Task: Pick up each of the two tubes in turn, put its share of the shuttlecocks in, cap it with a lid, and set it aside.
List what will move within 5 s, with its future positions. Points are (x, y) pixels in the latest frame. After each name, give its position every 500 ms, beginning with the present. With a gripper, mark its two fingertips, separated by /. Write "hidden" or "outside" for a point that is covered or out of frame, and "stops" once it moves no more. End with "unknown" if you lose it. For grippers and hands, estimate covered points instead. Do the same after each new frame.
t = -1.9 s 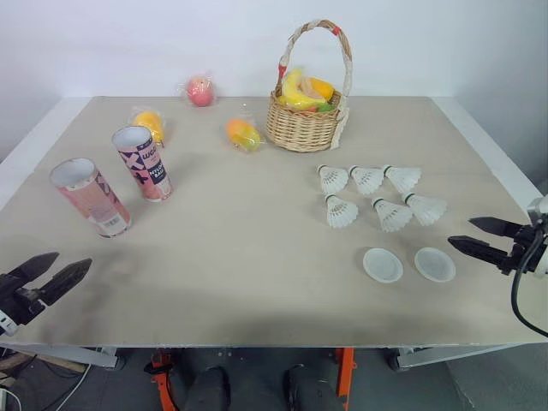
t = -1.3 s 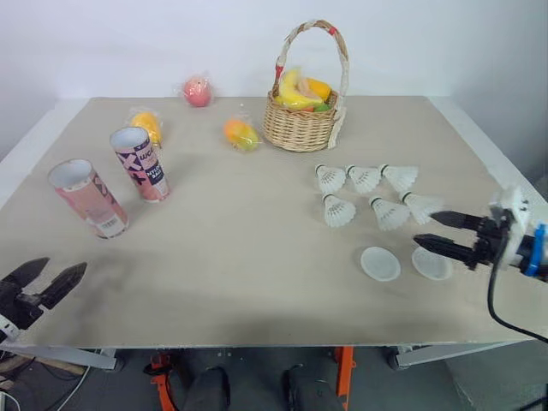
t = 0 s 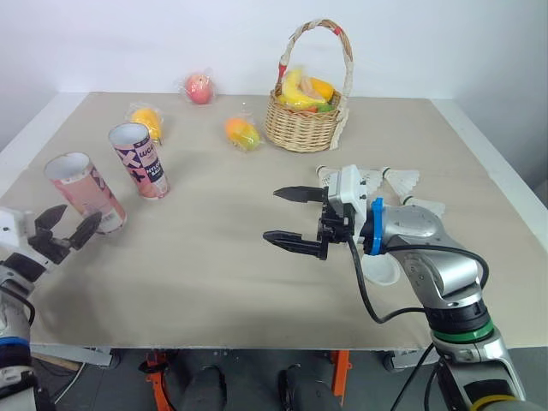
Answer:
pink shuttlecock tube: (88, 194) (87, 192) (86, 190) (89, 190) (137, 230) (178, 239) (191, 241) (197, 244) (201, 246) (205, 247) (208, 247)
white shuttlecock: hidden hidden (339, 210) (339, 210) (339, 210) (339, 210) (336, 209) (332, 207) (308, 211) (270, 220) (232, 228)
left gripper: (67, 205)/(101, 212) (74, 201)/(107, 208) (81, 198)/(114, 205) (87, 195)/(118, 206) (133, 229)/(144, 258) (172, 233)/(173, 269) (185, 234)/(183, 272) (192, 237)/(189, 275) (197, 239)/(193, 277) (200, 240)/(195, 277) (203, 241)/(198, 277)
right gripper: (273, 193)/(263, 235) (276, 193)/(264, 236) (278, 194)/(266, 237) (281, 207)/(271, 252) (293, 216)/(278, 254) (322, 221)/(295, 244) (328, 217)/(306, 231) (327, 212)/(316, 219) (306, 212)/(302, 221) (272, 216)/(274, 231) (237, 219)/(245, 242)

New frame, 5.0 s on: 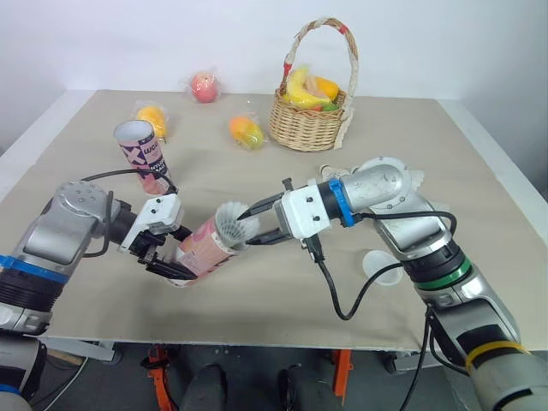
white shuttlecock: (331, 178) (331, 178) (331, 178) (315, 161) (298, 145) (290, 206) (253, 222) hidden hidden hidden hidden
white shuttlecock: (390, 214) (390, 214) (390, 214) (390, 214) (390, 214) hidden hidden (390, 214) (384, 211) (385, 211) (379, 209)
right gripper: (237, 219)/(245, 242) (300, 145)/(286, 181) (334, 172)/(313, 186) (318, 162)/(303, 172) (302, 152)/(293, 158) (299, 211)/(295, 222) (266, 222)/(262, 237) (321, 182)/(306, 215) (379, 213)/(356, 239) (387, 217)/(361, 235) (373, 212)/(360, 219)

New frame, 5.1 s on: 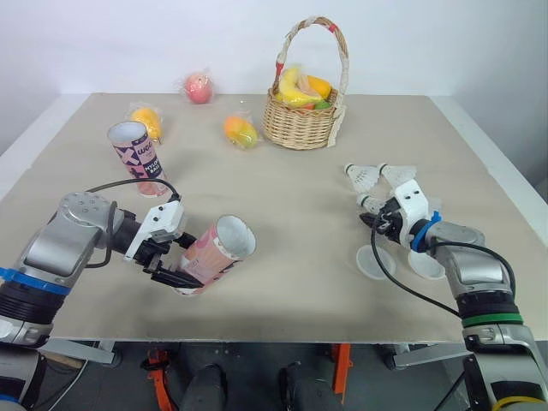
white shuttlecock: (378, 208) (332, 201) (268, 216) (239, 228) (232, 238) (232, 238) (230, 237) (226, 236) (223, 235) hidden hidden
left gripper: (208, 247)/(204, 285) (207, 247)/(204, 285) (211, 244)/(207, 282) (211, 244)/(207, 282) (211, 243)/(207, 282) (211, 243)/(208, 281) (212, 242)/(208, 280) (210, 242)/(208, 281) (209, 242)/(208, 281) (212, 241)/(210, 279) (214, 240)/(213, 278)
right gripper: (370, 212)/(360, 216) (326, 211)/(320, 215) (267, 225)/(264, 233) (233, 218)/(245, 247) (251, 201)/(272, 243) (262, 211)/(266, 226) (237, 231)/(239, 237) (238, 208)/(239, 214) (236, 194)/(237, 200) (223, 220)/(226, 225) (218, 236)/(221, 241)

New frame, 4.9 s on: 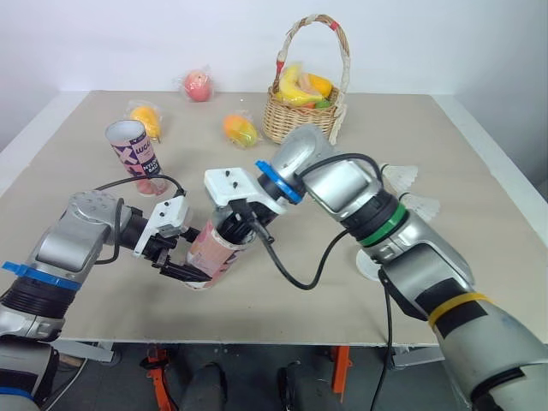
pink shuttlecock tube: (219, 247) (221, 247) (222, 246) (233, 245) (256, 244) (279, 243) (281, 242) (283, 244) stops
white shuttlecock: hidden hidden hidden (242, 231) (261, 230) (280, 229) (282, 227) (284, 230) (285, 232) (285, 232) hidden
round white plastic lid: (380, 265) (380, 265) (380, 265) (380, 265) (380, 265) (380, 265) (371, 265) (328, 213) (304, 211) (294, 215) (286, 221)
left gripper: (214, 241)/(212, 278) (216, 240)/(214, 278) (217, 239)/(216, 277) (228, 239)/(229, 276) (253, 238)/(258, 273) (278, 237)/(286, 271) (280, 239)/(289, 271) (281, 240)/(290, 274) stops
right gripper: (213, 240)/(217, 244) (235, 222)/(237, 227) (256, 204)/(258, 209) (285, 200)/(287, 209) (324, 217)/(327, 233) (364, 234)/(367, 258) (363, 243)/(364, 253) (320, 188)/(321, 195) (288, 191)/(290, 197) (275, 197)/(278, 203) (266, 203)/(269, 209)

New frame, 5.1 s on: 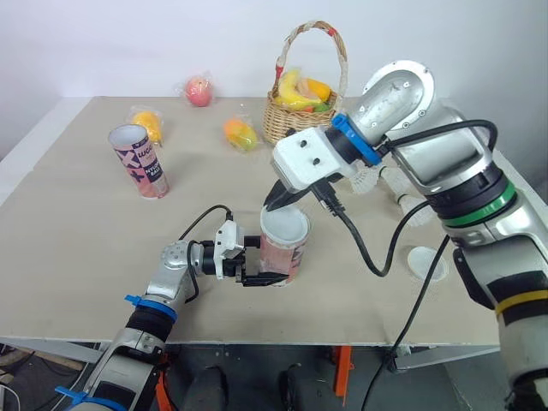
pink shuttlecock tube: (283, 246) (286, 246) (284, 246) (283, 247) (282, 247) (277, 247) (281, 247) (279, 247) (275, 239) stops
round white plastic lid: (285, 223) (290, 226) (287, 227) (285, 227) (284, 227) (279, 226) (283, 225) (281, 227) (276, 218) stops
left gripper: (282, 241)/(289, 276) (284, 242)/(291, 277) (282, 244)/(289, 278) (281, 244)/(288, 278) (280, 244)/(287, 277) (276, 245)/(283, 277) (279, 243)/(287, 277) (277, 247)/(282, 283) (235, 245)/(240, 280) (196, 216)/(205, 251) (208, 212)/(213, 256)
right gripper: (264, 205)/(267, 211) (272, 209)/(277, 215) (260, 197)/(280, 225) (263, 198)/(278, 223) (281, 228)/(285, 233) (273, 226)/(277, 231) (315, 170)/(330, 221) (321, 242)/(318, 284) (303, 242)/(297, 281) (285, 230)/(278, 270) (276, 228)/(266, 262)

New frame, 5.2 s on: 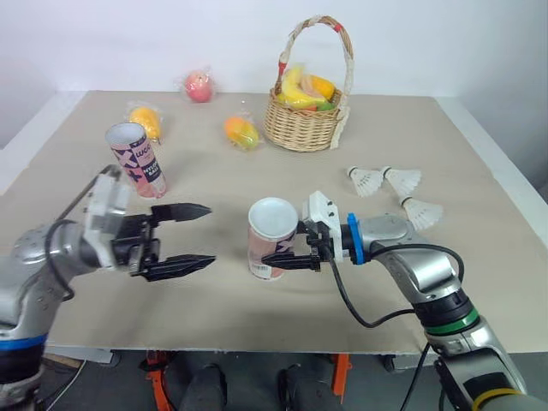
pink shuttlecock tube: (271, 239) (402, 208) (533, 176) (512, 189) (503, 188) (491, 184) (490, 185) (498, 190) stops
round white plastic lid: (273, 218) hidden hidden (541, 160) (531, 163) (518, 158) (516, 160) (526, 165) stops
left gripper: (212, 211)/(217, 258) (257, 201)/(258, 245) (301, 191)/(300, 233) (303, 175)/(310, 215) (303, 160)/(315, 199) (267, 165)/(283, 201) (203, 177)/(229, 197) (130, 192)/(167, 191) (124, 188)/(158, 187) (136, 176)/(169, 176) (139, 173)/(167, 172)
right gripper: (273, 228)/(261, 259) (399, 197)/(388, 217) (526, 167)/(515, 176) (506, 183)/(487, 193) (500, 185)/(467, 200) (472, 203)/(442, 220) (395, 204)/(372, 226) (303, 190)/(287, 220) (300, 190)/(282, 221) (304, 191)/(286, 222) (308, 192)/(289, 222)

